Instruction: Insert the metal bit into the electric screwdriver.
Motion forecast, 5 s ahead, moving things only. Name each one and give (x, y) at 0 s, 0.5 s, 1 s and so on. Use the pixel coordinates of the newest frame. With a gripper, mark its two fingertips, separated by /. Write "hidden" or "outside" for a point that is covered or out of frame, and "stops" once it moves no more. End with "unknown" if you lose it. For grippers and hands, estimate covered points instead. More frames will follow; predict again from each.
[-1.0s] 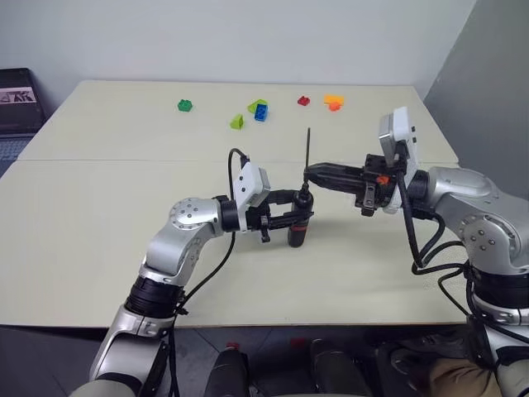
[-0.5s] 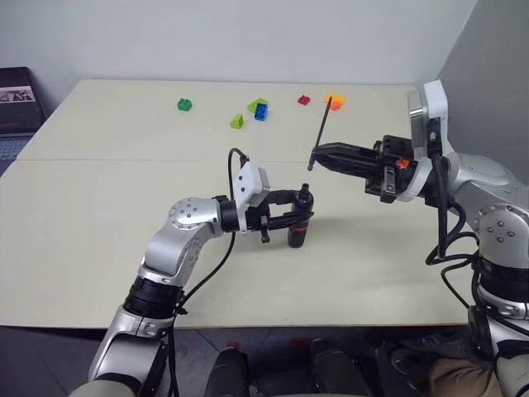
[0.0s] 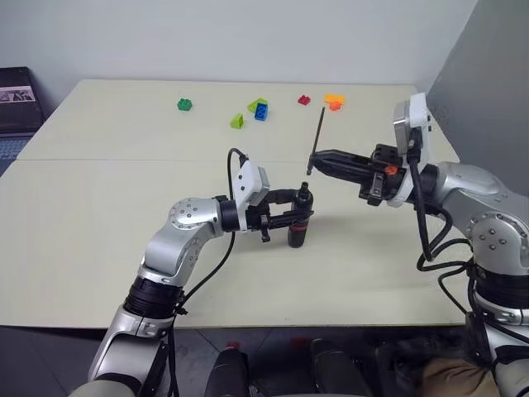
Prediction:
long metal bit: (316, 142) (311, 152) (312, 149) (309, 154) (310, 153) (310, 152) (311, 153) (313, 151) (311, 151) (309, 155) (309, 156)
right gripper: (310, 159)/(312, 155) (306, 170)/(308, 165) (306, 165)/(308, 162) (304, 170)/(306, 166) (304, 170)/(306, 165) (305, 168)/(306, 164) (305, 168)/(306, 164) (307, 168)/(309, 164) (305, 168)/(306, 165) (303, 172)/(304, 169) (303, 173)/(305, 169)

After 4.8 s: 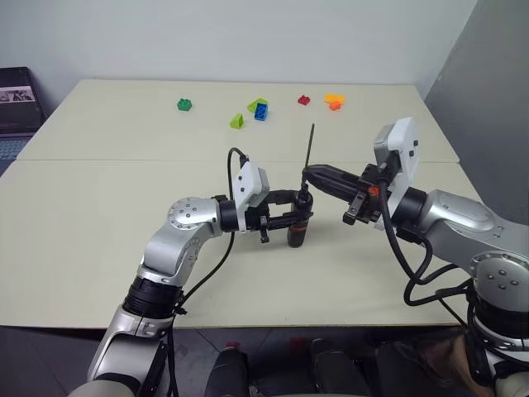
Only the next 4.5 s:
black and red electric screwdriver: (300, 217) (300, 217) (300, 217) (300, 217) (300, 218) (300, 218) (290, 204) (280, 190) (274, 187) (271, 189)
long metal bit: (308, 156) (309, 157) (310, 158) (310, 161) (311, 165) (310, 168) (318, 176) (326, 184) (328, 198) (326, 208)
left gripper: (313, 214)/(308, 196) (313, 214)/(308, 196) (313, 214)/(308, 196) (314, 215)/(308, 197) (314, 215)/(308, 197) (314, 216)/(308, 198) (309, 206)/(304, 189) (303, 196)/(299, 180) (291, 188)/(288, 167) (271, 170)/(265, 132)
right gripper: (303, 172)/(304, 169) (303, 174)/(305, 170) (305, 174)/(306, 170) (305, 176)/(306, 173) (306, 180)/(307, 176) (302, 189)/(309, 176) (326, 201)/(335, 183) (351, 213)/(360, 190) (360, 220)/(371, 192) (358, 229)/(373, 192)

